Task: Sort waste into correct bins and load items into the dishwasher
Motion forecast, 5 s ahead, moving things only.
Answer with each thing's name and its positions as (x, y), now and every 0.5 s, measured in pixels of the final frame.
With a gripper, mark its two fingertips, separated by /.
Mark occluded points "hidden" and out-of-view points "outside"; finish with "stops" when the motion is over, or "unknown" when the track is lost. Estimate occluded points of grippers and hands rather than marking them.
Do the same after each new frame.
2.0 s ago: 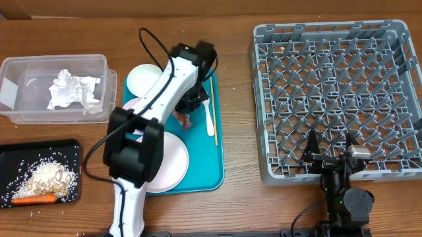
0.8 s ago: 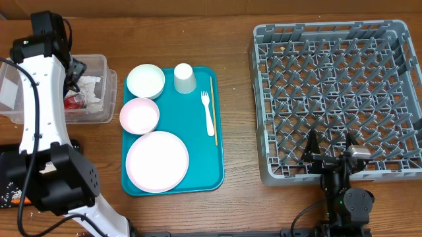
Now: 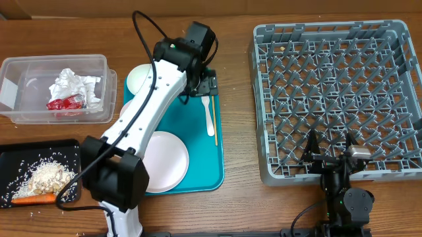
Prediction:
robot's left gripper: (174, 92)/(207, 89) (75, 103)/(109, 78) (61, 119)/(88, 87) (37, 122)/(61, 88) (10, 149)/(27, 110) stops
robot's right gripper: (307, 133)/(341, 136) (307, 133)/(341, 136) (307, 133)/(341, 136) (258, 184)/(276, 149) (266, 188)/(283, 149) (230, 110)/(240, 76) (172, 133)/(188, 110) (172, 147)/(194, 133) (157, 96)/(187, 83) (169, 75)/(196, 65) (172, 77)/(198, 67)

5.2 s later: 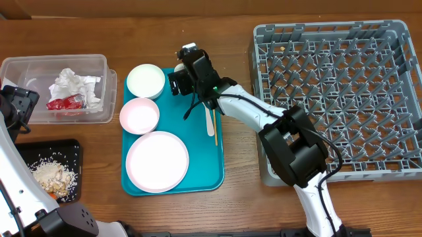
white cup: (185, 78) (183, 79) (185, 78) hidden hidden hidden (369, 70) stops
pink bowl: (139, 116) (139, 116) (139, 116) (139, 116) (139, 116) (139, 116) (139, 116) (146, 115) (163, 112) (176, 112) (176, 112)
robot's right gripper: (170, 78)/(196, 69) (170, 80)/(190, 72) (177, 77)/(195, 71) (312, 18)/(337, 23) (354, 46)/(379, 57) (272, 35)/(299, 34) (147, 118)/(168, 102) (147, 120)/(167, 111) (177, 114)/(187, 111) (182, 94)/(200, 90) (150, 120)/(166, 110)

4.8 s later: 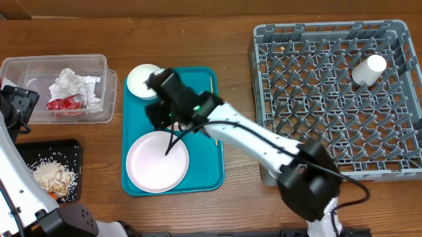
pink bowl: (176, 112) (176, 112) (178, 112) (179, 111) (193, 92) (252, 55) (307, 44) (295, 54) (311, 61) (318, 82) (318, 82)
robot's right gripper: (149, 115)/(167, 106) (154, 123)/(168, 115) (155, 126)/(167, 118) (160, 122)/(166, 119) (162, 112)/(162, 112) (272, 42)/(272, 42) (290, 44)/(290, 44) (292, 47)/(292, 47) (319, 54)/(320, 58) (323, 51)/(341, 64) (177, 69)/(200, 63)

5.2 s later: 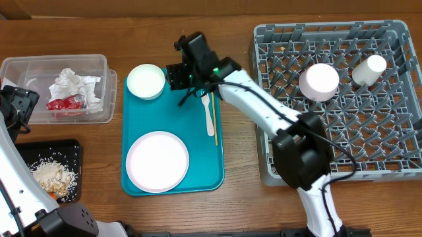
white bowl: (146, 81) (147, 81) (152, 84) (158, 89) hidden hidden hidden hidden (354, 88) (347, 92) (337, 99)
robot's right gripper: (167, 78)/(186, 75) (157, 84)/(174, 83) (174, 91)/(184, 90) (174, 77)/(185, 74) (141, 102)/(150, 94) (151, 106)/(155, 103) (165, 86)/(165, 85) (312, 50)/(312, 50) (363, 67)/(363, 67) (329, 87)/(329, 87) (331, 91)/(331, 93)

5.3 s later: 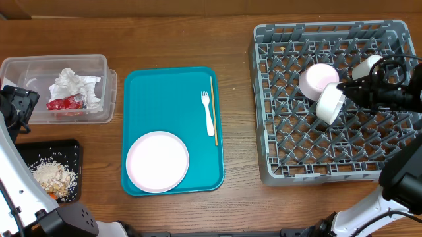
white bowl: (330, 103) (344, 136) (348, 150) stops
white plastic fork: (208, 113) (208, 113) (208, 113) (208, 113) (208, 113) (208, 113) (208, 113) (206, 115) (199, 119) (198, 120) (204, 111)
robot's right gripper: (333, 92)/(333, 92) (349, 100)/(350, 101) (375, 105)/(385, 120) (281, 78)/(305, 89) (196, 101)/(222, 97) (196, 112)/(212, 109) (195, 114)/(210, 111) (196, 113)/(207, 110) (191, 118)/(199, 115) (194, 116)/(198, 115) (202, 108)/(203, 108)

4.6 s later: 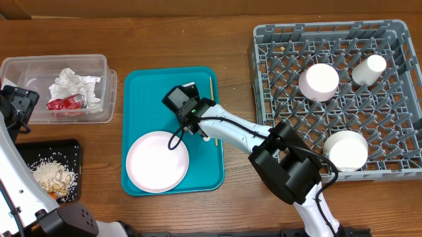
white plastic fork: (198, 120) (205, 109) (258, 69) (285, 70) (294, 91) stops
wooden chopstick: (214, 111) (214, 111) (214, 111) (214, 111) (214, 111) (214, 111) (213, 111) (212, 111) (212, 112) (231, 93) (250, 75)
robot's right gripper: (194, 117)/(198, 115) (203, 104)/(205, 103) (254, 59)/(256, 59) (278, 55)/(282, 55) (269, 65)/(275, 65) (213, 76)/(225, 73) (200, 103)/(213, 101) (202, 107)/(214, 106) (203, 109)/(212, 107) (208, 106)/(209, 106) (214, 76)/(214, 76)

